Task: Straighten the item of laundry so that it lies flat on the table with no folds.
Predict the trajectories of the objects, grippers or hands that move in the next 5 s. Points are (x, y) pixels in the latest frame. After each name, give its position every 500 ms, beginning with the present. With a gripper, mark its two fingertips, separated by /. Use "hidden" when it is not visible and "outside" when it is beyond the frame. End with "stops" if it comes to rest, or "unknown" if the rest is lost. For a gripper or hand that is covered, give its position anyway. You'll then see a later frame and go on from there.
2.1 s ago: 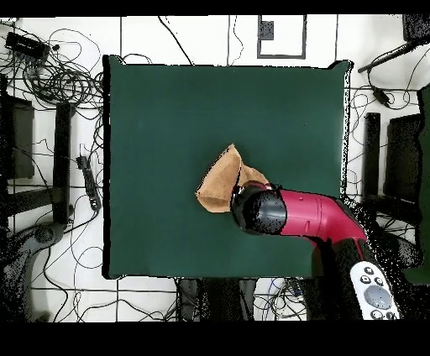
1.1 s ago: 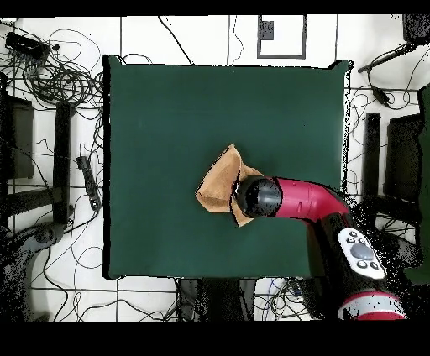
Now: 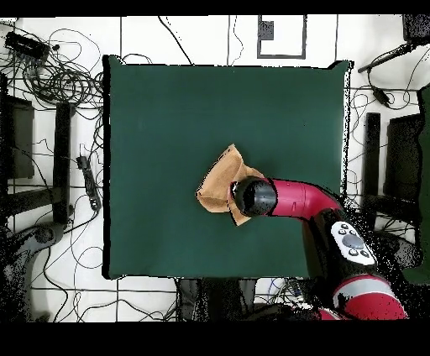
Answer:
gripper: (240, 187)/(252, 186) (242, 184)/(254, 183) (241, 181)/(254, 179) (231, 177)/(244, 175) (218, 185)/(231, 182) (220, 186)/(232, 184) (227, 185)/(240, 183) (237, 183)/(251, 182) (239, 178)/(253, 177) (238, 177)/(252, 176) (238, 182)/(252, 181)

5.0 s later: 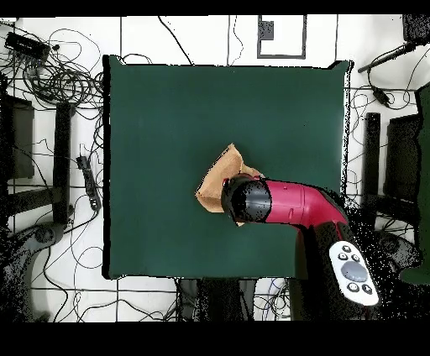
gripper: (237, 183)/(251, 182) (237, 184)/(250, 183) (240, 172)/(254, 171) (239, 165)/(254, 164) (231, 158)/(246, 157) (231, 156)/(246, 155) (235, 159)/(250, 158) (235, 159)/(248, 158) (232, 164)/(245, 163) (230, 167)/(243, 166) (230, 166)/(242, 165)

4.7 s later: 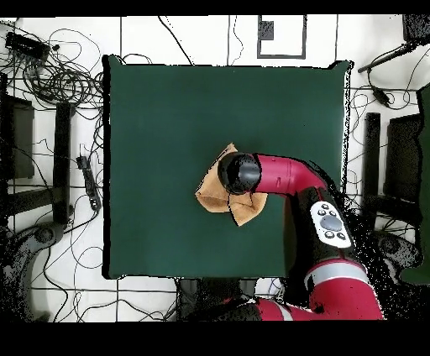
gripper: (230, 167)/(243, 166) (230, 166)/(242, 165) (230, 166)/(243, 165) (230, 165)/(243, 164) (231, 164)/(244, 163) (237, 164)/(237, 164) (237, 164)/(237, 164) (238, 164)/(238, 164) (236, 170)/(236, 170) (235, 174)/(235, 174) (232, 179)/(232, 179)

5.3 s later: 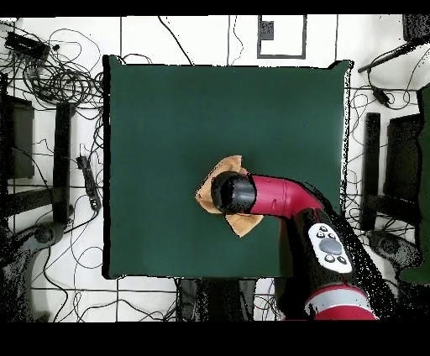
tan cloth: (232, 195) (229, 199) (227, 204) (224, 210) (221, 217) (219, 222) (216, 226) (214, 228) (212, 231) (210, 235) (207, 238)
gripper: (230, 183)/(230, 183) (220, 190)/(220, 190) (214, 198)/(214, 198) (208, 207)/(208, 207) (205, 219)/(205, 219) (201, 230)/(201, 230) (196, 233)/(196, 233) (194, 236)/(194, 236) (191, 240)/(191, 240) (188, 249)/(188, 249) (183, 254)/(183, 254)

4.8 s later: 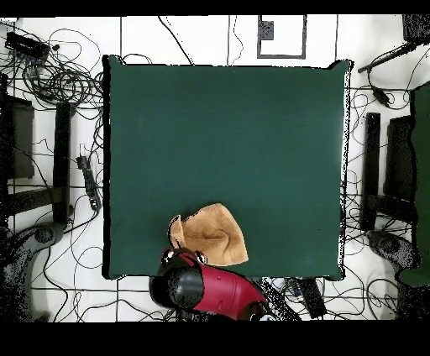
tan cloth: (208, 237) (206, 240) (206, 240) (204, 245) (202, 249) (202, 246) (202, 238) (204, 230) (206, 225) (207, 220) (208, 212)
gripper: (186, 252)/(186, 252) (182, 256)/(182, 256) (180, 257)/(180, 257) (177, 265)/(177, 265) (176, 271)/(176, 271) (177, 268)/(177, 268) (191, 242)/(191, 242) (208, 219)/(208, 219) (211, 207)/(211, 207) (213, 198)/(213, 198) (213, 186)/(213, 186)

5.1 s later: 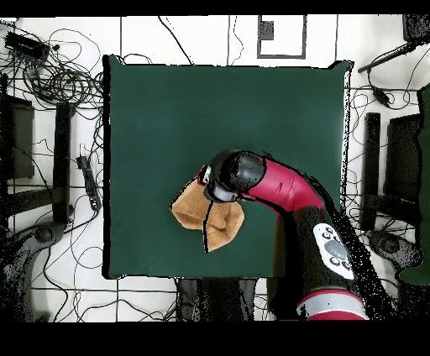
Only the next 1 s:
tan cloth: (208, 210) (209, 201) (217, 187)
gripper: (213, 183)/(213, 183) (218, 170)/(218, 170) (248, 168)/(248, 168)

